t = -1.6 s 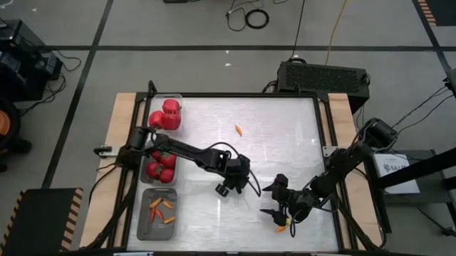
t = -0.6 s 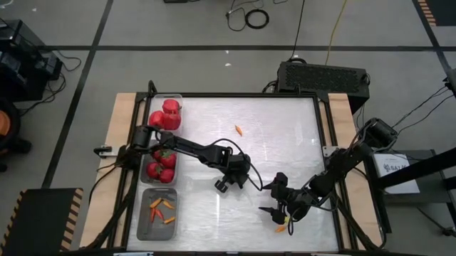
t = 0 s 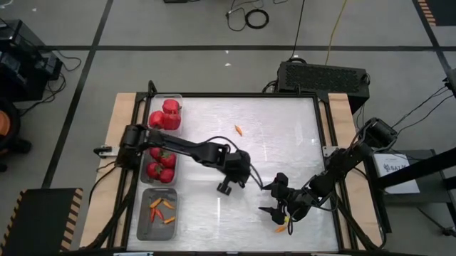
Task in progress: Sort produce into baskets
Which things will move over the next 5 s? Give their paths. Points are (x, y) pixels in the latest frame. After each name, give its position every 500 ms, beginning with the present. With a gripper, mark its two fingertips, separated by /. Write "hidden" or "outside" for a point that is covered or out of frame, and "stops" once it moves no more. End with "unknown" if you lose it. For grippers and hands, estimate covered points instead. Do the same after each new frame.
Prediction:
robot's left gripper: (243, 178)/(243, 178) (207, 198)/(207, 198) (177, 207)/(177, 208) (168, 202)/(169, 205) (173, 202)/(175, 210) (219, 163)/(220, 170) (235, 125)/(235, 133) (242, 123)/(240, 132) (237, 119)/(236, 127) (234, 119)/(230, 127) (240, 123)/(233, 129)
robot's right gripper: (259, 207)/(262, 189) (257, 204)/(261, 186) (255, 201)/(260, 182) (253, 200)/(257, 181) (253, 200)/(257, 181) (251, 196)/(256, 178) (254, 198)/(259, 180) (255, 194)/(259, 176) stops

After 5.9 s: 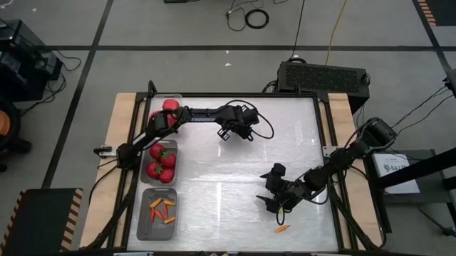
orange chili pepper: hidden hidden (239, 134) (239, 134) (237, 136) (221, 156) (198, 186) (187, 194) (177, 202) (173, 204) (173, 203)
robot's left gripper: (237, 122)/(236, 123) (238, 125)/(237, 125) (213, 140)/(213, 141) (207, 152)/(207, 152) (213, 163)/(213, 163) (211, 170)/(212, 170) (208, 157)/(209, 157) (197, 149)/(197, 150) (192, 149)/(192, 149) (191, 150)/(191, 150) (199, 159)/(199, 159)
robot's right gripper: (256, 195)/(260, 177) (257, 196)/(260, 178) (246, 175)/(254, 159) (232, 138)/(243, 127) (234, 136)/(242, 131) (220, 152)/(220, 151) (190, 204)/(190, 204) (165, 216)/(165, 215) (163, 209)/(162, 200) (180, 223)/(177, 211) (254, 214)/(249, 202)

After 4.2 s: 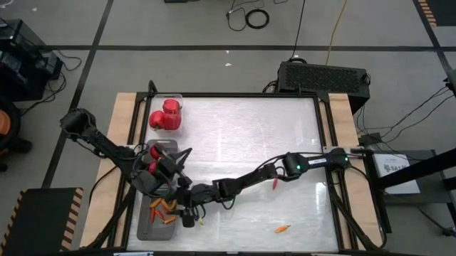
orange chili pepper: (281, 229) (281, 229) (281, 229) hidden hidden hidden hidden (201, 221) (194, 219) (183, 216) (172, 213)
robot's left gripper: (192, 149)/(192, 149) (191, 150)/(191, 150) (204, 160)/(205, 164) (214, 184)/(214, 195) (194, 197)/(194, 206) (186, 199)/(186, 207) (182, 201)/(182, 209) (179, 193)/(179, 200) (181, 179)/(183, 187) (174, 170)/(177, 177) (174, 170)/(177, 177)
robot's right gripper: (165, 212)/(164, 200) (206, 223)/(202, 211) (270, 215)/(266, 203) (295, 225)/(295, 211) (289, 241)/(287, 227) (285, 237)/(284, 224) (279, 229)/(279, 228) (232, 228)/(232, 227) (177, 213)/(177, 212) (162, 216)/(162, 214) (161, 215)/(161, 208)

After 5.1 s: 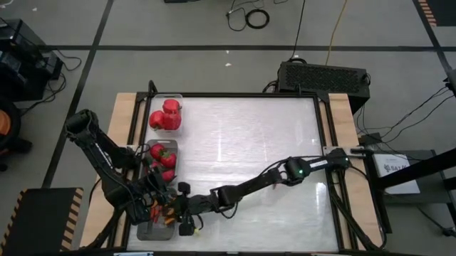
red chili pepper: (275, 183) (275, 183) hidden hidden hidden hidden hidden hidden (170, 209) (167, 211) (172, 213)
robot's right gripper: (163, 214)/(164, 208) (217, 201)/(218, 194) (254, 197)/(251, 191) (282, 182)/(277, 178) (277, 186)/(272, 181) (278, 185)/(274, 181) (269, 187)/(269, 186) (202, 216)/(201, 215) (170, 210)/(170, 209) (165, 212)/(165, 210) (165, 216)/(165, 207)

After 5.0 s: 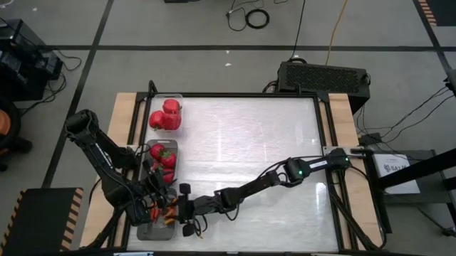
robot's left gripper: (175, 173)/(177, 180) (183, 172)/(186, 179) (211, 157)/(213, 164) (196, 148)/(196, 156) (172, 140)/(171, 148) (164, 137)/(163, 145) (164, 136)/(164, 144) (168, 138)/(168, 145) (176, 142)/(177, 149) (178, 147)/(179, 153) (178, 147)/(179, 153)
robot's right gripper: (165, 216)/(165, 207) (192, 211)/(191, 201) (215, 184)/(214, 176) (223, 157)/(223, 154) (223, 141)/(223, 141) (246, 126)/(246, 125) (263, 142)/(263, 142) (271, 151)/(271, 151) (275, 146)/(275, 146) stops

